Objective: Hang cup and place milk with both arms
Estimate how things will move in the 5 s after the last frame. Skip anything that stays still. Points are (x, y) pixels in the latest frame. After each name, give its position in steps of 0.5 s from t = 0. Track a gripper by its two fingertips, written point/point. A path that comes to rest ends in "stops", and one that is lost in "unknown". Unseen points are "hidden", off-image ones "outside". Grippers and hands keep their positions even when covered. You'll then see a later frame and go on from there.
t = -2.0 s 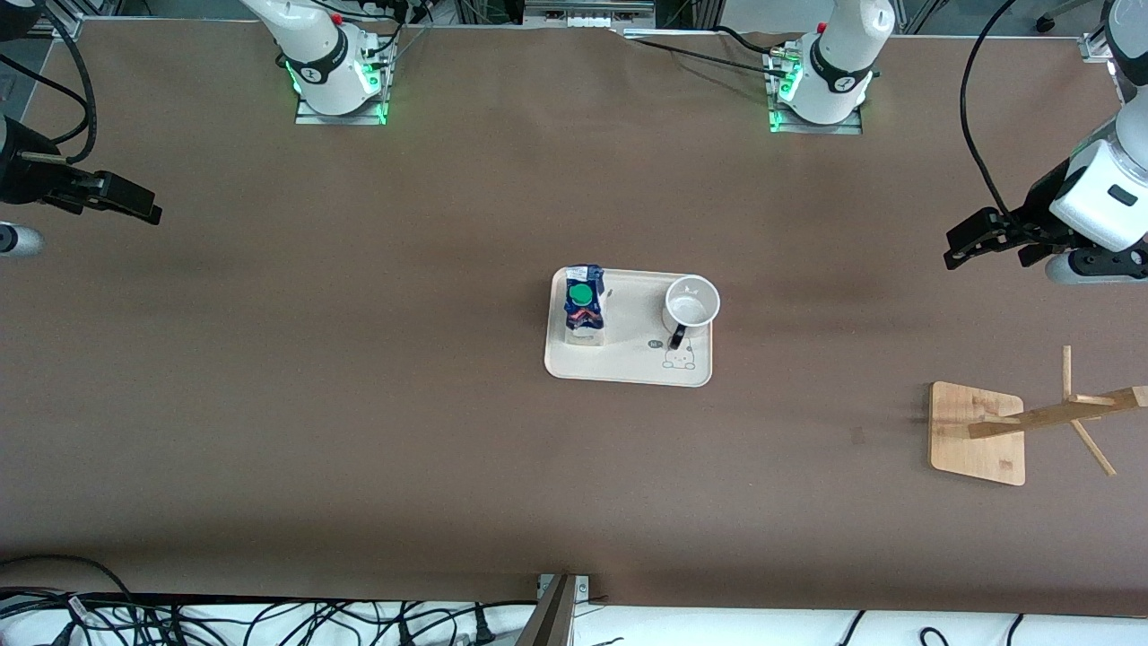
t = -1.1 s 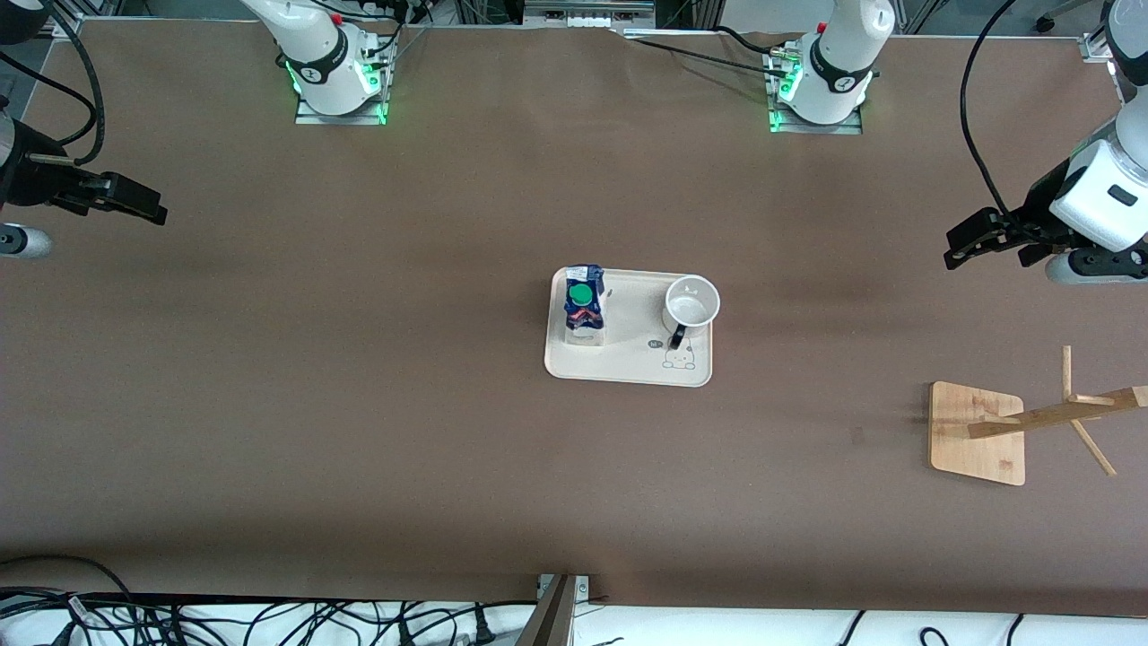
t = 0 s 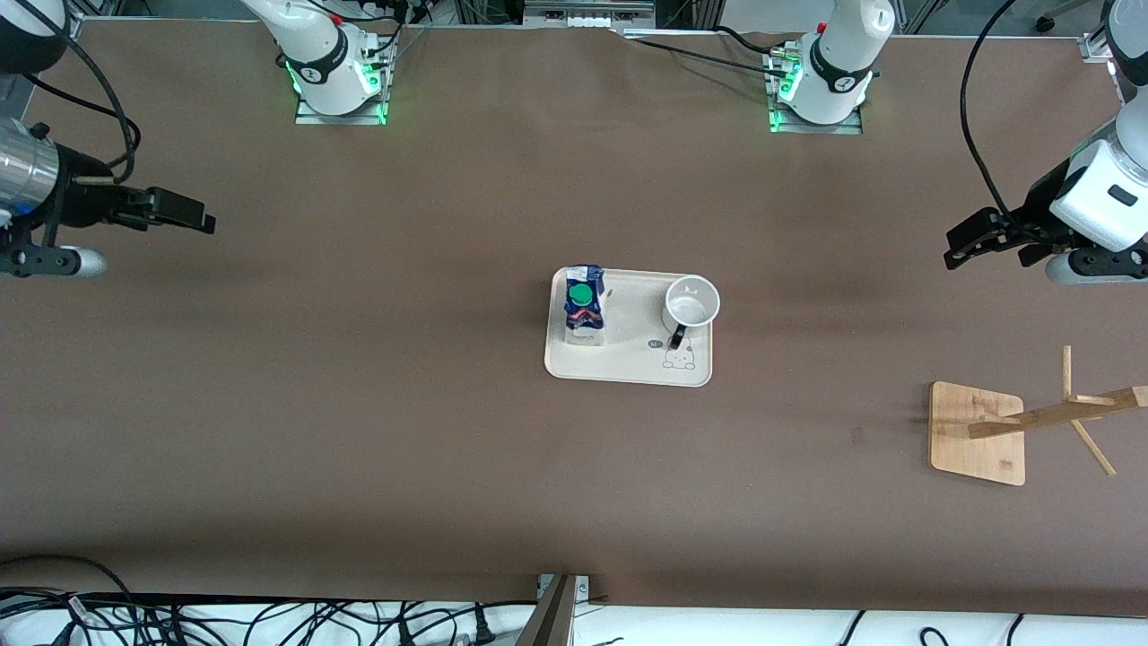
robot's right gripper: (148, 223)/(209, 226) (268, 290)/(326, 294) (344, 297)/(401, 308) (450, 286)/(505, 293) (501, 278)/(556, 282) (528, 286)/(581, 294) (553, 284)/(604, 292) (557, 293)/(607, 301) (553, 298)/(604, 303) (550, 302)/(602, 303) (560, 295)/(612, 292)

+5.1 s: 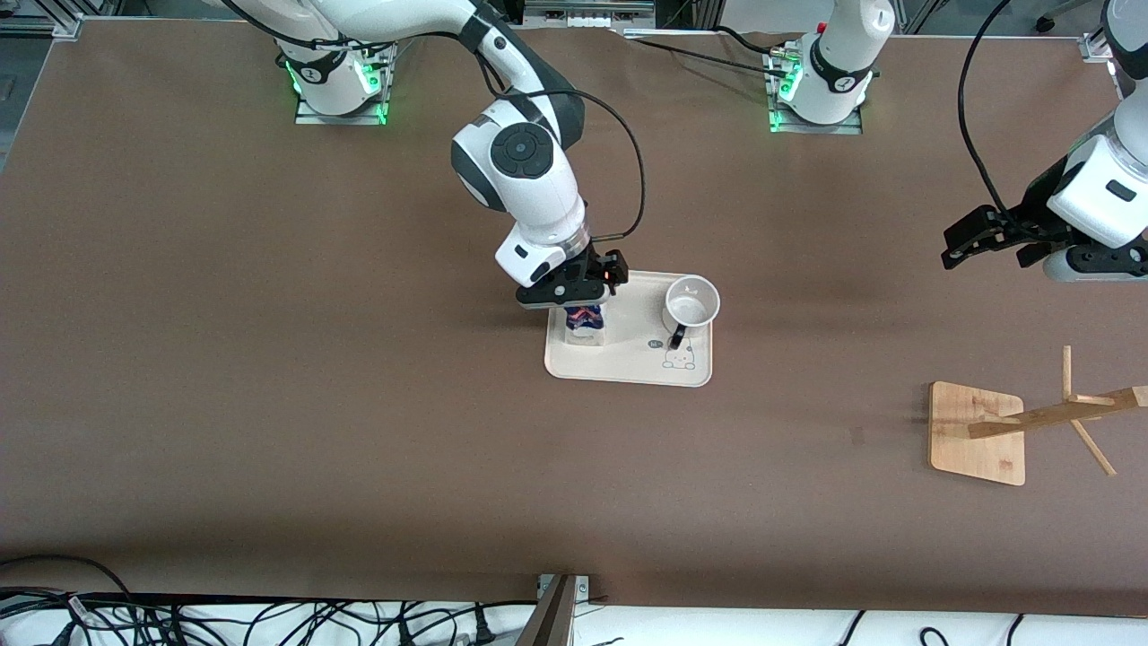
blue and white milk carton: (583, 305) (581, 306) (576, 310) (571, 314) (584, 294) (502, 285) (385, 284) (280, 282) (241, 294) (254, 316) (268, 326)
robot's left gripper: (948, 262)/(1017, 261) (948, 261)/(1018, 261) (948, 261)/(1018, 261) (948, 261)/(1018, 261) (948, 261)/(1018, 261) (949, 261)/(1019, 261) (940, 259)/(1010, 259) (871, 268)/(941, 276) (765, 277)/(823, 292) (706, 277)/(757, 295) (649, 278)/(694, 294)
robot's right gripper: (559, 295)/(611, 292) (564, 300)/(596, 297) (559, 306)/(584, 304) (558, 308)/(579, 307) (574, 287)/(596, 285) (510, 272)/(535, 273) (337, 280)/(365, 281) (238, 276)/(265, 278) (197, 291)/(224, 291) (230, 314)/(253, 315) (238, 323)/(261, 324)

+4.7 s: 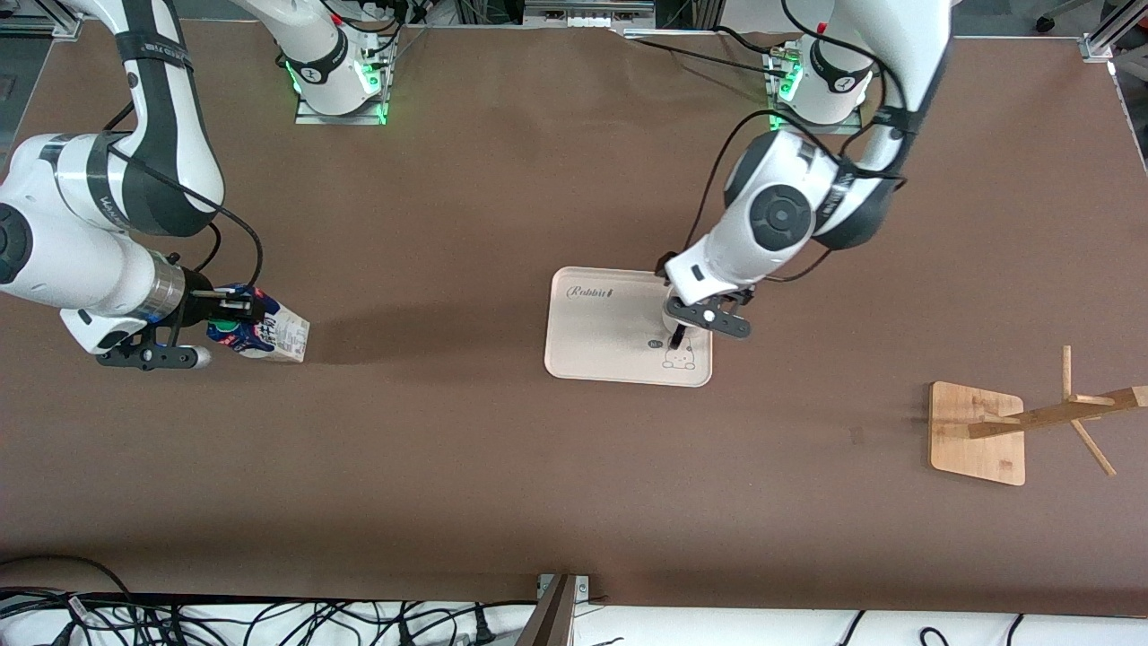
blue and white milk carton: (260, 327) (273, 325) (277, 323) (286, 323) (298, 325) stops
white smiley mug with black handle: (691, 307) (691, 307) (697, 317) (721, 335) (800, 350) (906, 349) (968, 351) (1016, 355) (1046, 364) (1065, 389) (1068, 435)
robot's left gripper: (670, 280)/(718, 296) (647, 283)/(692, 299) (662, 294)/(679, 303) (680, 317)/(682, 318) (775, 342)/(778, 343) (894, 323)/(897, 323) (967, 322)/(970, 322) (989, 345)/(993, 345) (1017, 354)/(1021, 354) (1044, 357)/(1048, 357) (1011, 353)/(1056, 357)
robot's right gripper: (234, 318)/(256, 319) (248, 317)/(271, 317) (253, 312)/(275, 309) (256, 319)/(278, 316) (277, 321)/(297, 319) (246, 325)/(293, 321) (149, 300)/(208, 295) (70, 273)/(138, 270) (41, 267)/(113, 265) (63, 273)/(137, 267) (15, 250)/(96, 244)

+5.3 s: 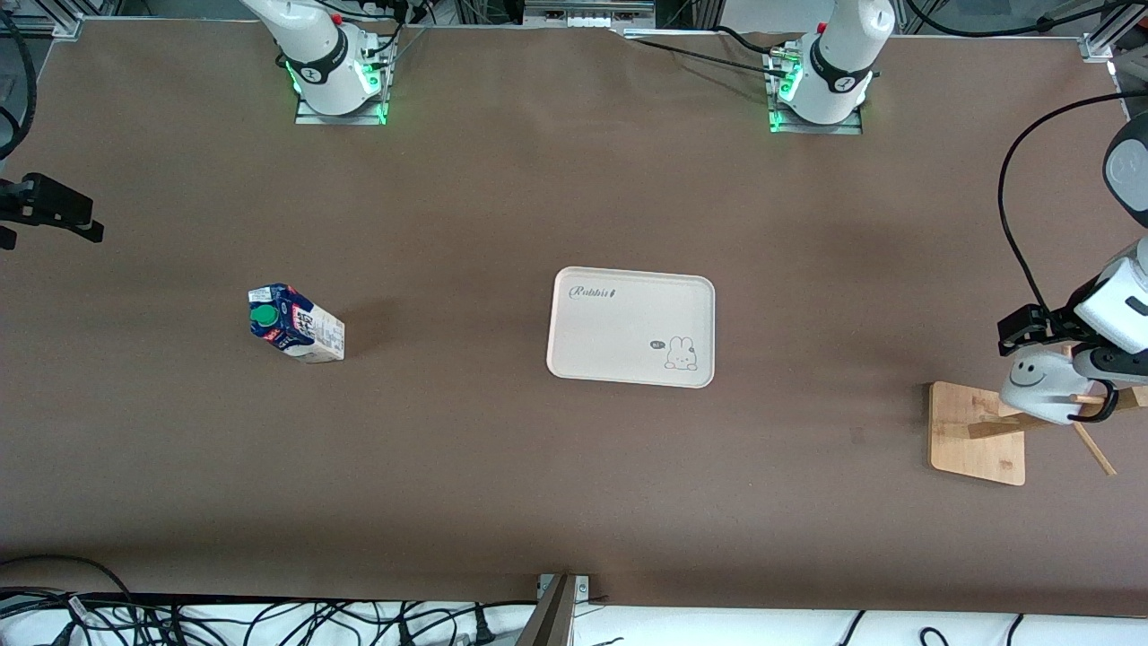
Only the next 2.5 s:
white smiley mug with black handle: (1051, 388) (1051, 409) stops
robot's left gripper: (1003, 349)/(1070, 356) (943, 292)/(1012, 301) (932, 265)/(998, 273) (934, 257)/(1002, 264) (944, 257)/(1013, 261) (934, 258)/(1004, 264)
robot's right gripper: (19, 242)/(99, 236) (37, 249)/(114, 242) stops

